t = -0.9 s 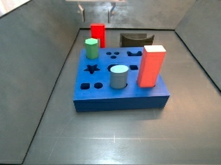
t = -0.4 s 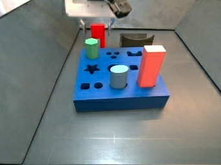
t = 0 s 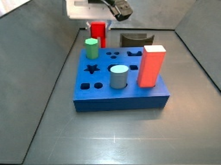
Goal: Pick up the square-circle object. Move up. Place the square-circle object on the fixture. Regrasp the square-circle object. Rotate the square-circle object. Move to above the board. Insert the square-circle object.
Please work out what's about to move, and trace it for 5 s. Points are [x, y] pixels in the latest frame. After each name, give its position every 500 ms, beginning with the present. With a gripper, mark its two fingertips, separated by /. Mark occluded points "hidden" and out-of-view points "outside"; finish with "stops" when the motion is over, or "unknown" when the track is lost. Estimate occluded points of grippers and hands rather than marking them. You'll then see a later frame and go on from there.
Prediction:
red two-legged square-circle piece: [98, 34] [101, 20] [105, 1] [109, 0] hidden hidden hidden [100, 1] [99, 4] [98, 14] [98, 31]
gripper: [104, 37]/[95, 37] [107, 23]/[97, 22] [112, 4]/[100, 3] outside outside outside outside outside outside [111, 18]/[91, 18] [109, 38]/[90, 38]

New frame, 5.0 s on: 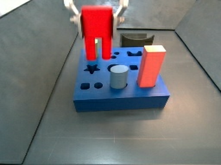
red two-legged square-circle piece: [98, 31] [93, 45] [88, 59] [88, 66] [91, 68] [91, 67] [92, 66] [90, 66] [88, 69] [87, 75] [85, 81]
blue shape board: [121, 79] [121, 79] [121, 79] [121, 79] [121, 79] [121, 79] [121, 79] [119, 77] [118, 77] [116, 78] [115, 78]
gray-blue oval peg: [119, 77] [119, 77] [119, 77] [119, 77] [119, 77] [119, 77] [119, 76] [118, 75] [116, 74] [115, 75] [113, 75]
salmon rectangular block: [151, 66] [151, 66] [151, 66] [151, 66] [151, 66] [151, 66] [152, 66] [150, 64] [148, 64] [146, 64] [145, 64]
gripper: [109, 38]/[90, 38] [105, 51]/[87, 51] [99, 65]/[82, 65] [100, 73]/[83, 74] [101, 72]/[85, 73] [101, 71]/[85, 72] [102, 71]/[85, 71] [101, 70]/[85, 70] [93, 76]/[77, 77] [94, 80]/[79, 81] [94, 86]/[79, 87]

